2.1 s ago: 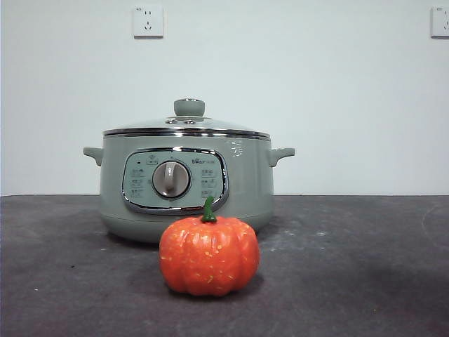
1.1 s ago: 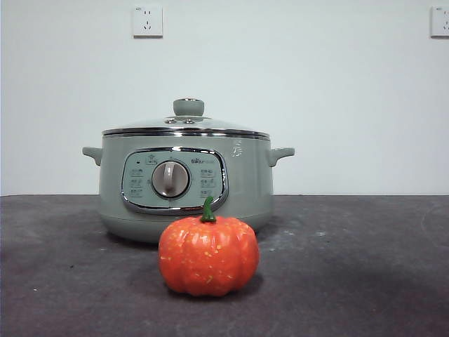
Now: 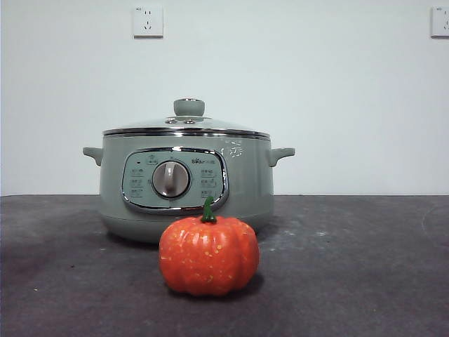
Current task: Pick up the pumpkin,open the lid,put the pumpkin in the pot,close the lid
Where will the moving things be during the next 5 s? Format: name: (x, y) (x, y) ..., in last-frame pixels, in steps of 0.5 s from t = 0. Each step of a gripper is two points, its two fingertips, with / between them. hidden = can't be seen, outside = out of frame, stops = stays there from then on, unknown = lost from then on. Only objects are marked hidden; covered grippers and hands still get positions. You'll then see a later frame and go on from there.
orange toy pumpkin: (209, 254) (209, 254) (209, 254) (209, 254) (210, 254) (220, 228) (272, 89) (331, 3) hidden hidden hidden
glass pot lid with green knob: (187, 124) (187, 124) (187, 124) (187, 124) (187, 124) (187, 124) (187, 124) (187, 124) (187, 124) (187, 124) (178, 105)
left gripper: outside outside outside outside outside outside outside (130, 44)/(167, 31) (174, 106)/(214, 96) (176, 115)/(208, 110) (168, 91)/(195, 88)
right gripper: outside outside (330, 97)/(358, 105) (186, 184)/(265, 200) (164, 239)/(252, 237) (173, 236)/(266, 230) (192, 139)/(286, 147) outside outside outside outside

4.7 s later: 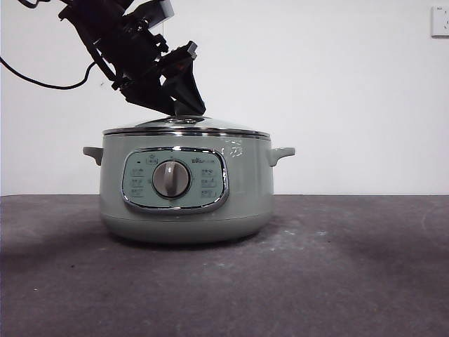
orange toy pumpkin: hidden (365, 1) (267, 40) hidden hidden hidden hidden hidden hidden hidden hidden
glass pot lid with green knob: (187, 124) (172, 93) hidden hidden hidden hidden (155, 56) (167, 86) (185, 114) (190, 121) (189, 123)
left gripper: (177, 115)/(203, 112) (162, 76)/(190, 73) outside outside outside outside (146, 31)/(176, 32) (158, 65)/(187, 65) (175, 98)/(203, 95) (180, 109)/(207, 106) (179, 113)/(205, 111)
right gripper: outside outside (178, 58)/(241, 74) (175, 118)/(232, 125) (171, 173)/(228, 174) (188, 106)/(242, 109) outside outside outside outside outside

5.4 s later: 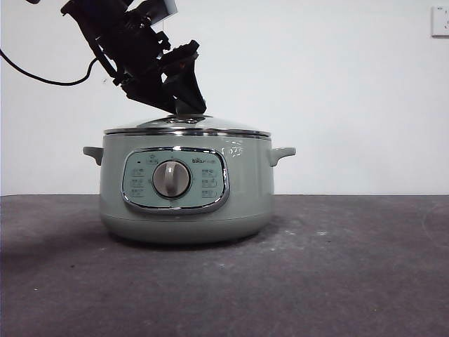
left gripper: (177, 114)/(204, 112) (176, 114)/(203, 111) (150, 76)/(192, 62) outside outside outside outside outside outside outside outside

